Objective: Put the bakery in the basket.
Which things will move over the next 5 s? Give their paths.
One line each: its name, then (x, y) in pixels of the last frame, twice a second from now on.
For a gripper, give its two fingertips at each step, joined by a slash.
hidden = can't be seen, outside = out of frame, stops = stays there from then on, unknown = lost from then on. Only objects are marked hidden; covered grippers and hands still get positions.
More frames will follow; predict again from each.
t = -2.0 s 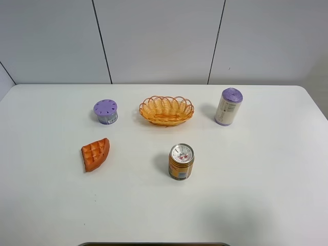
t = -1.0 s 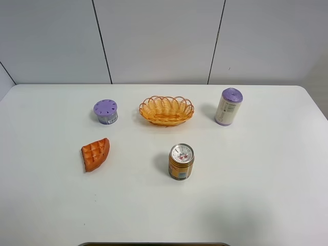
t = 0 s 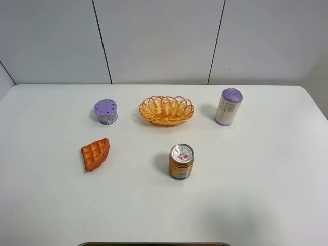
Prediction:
orange-brown waffle wedge: (95, 154) (95, 154) (95, 154) (95, 154) (95, 154) (95, 154) (95, 154) (92, 154) (92, 147) (94, 130) (114, 108)
black robot gripper: outside (11, 125)/(52, 125) (34, 129)/(71, 132) (66, 140)/(98, 147) (84, 143)/(113, 154) (83, 144)/(110, 158) (83, 150)/(106, 164) (85, 154)/(102, 163) (86, 147)/(103, 156) (88, 131)/(106, 138) (108, 109)/(128, 115)

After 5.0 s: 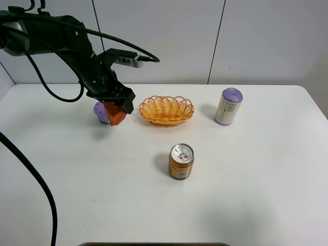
orange-brown waffle wedge: (116, 106) (137, 91) (154, 85) (164, 91) (164, 99) (164, 106) stops
black robot gripper: (110, 107)/(130, 113) (132, 93)/(149, 97) (150, 90)/(165, 90) (160, 98)/(175, 95) (159, 104)/(175, 102) (155, 109)/(173, 107) (127, 100)/(151, 102) (99, 91)/(130, 97) (72, 96)/(103, 104) (48, 112)/(74, 118) (24, 129)/(44, 133)

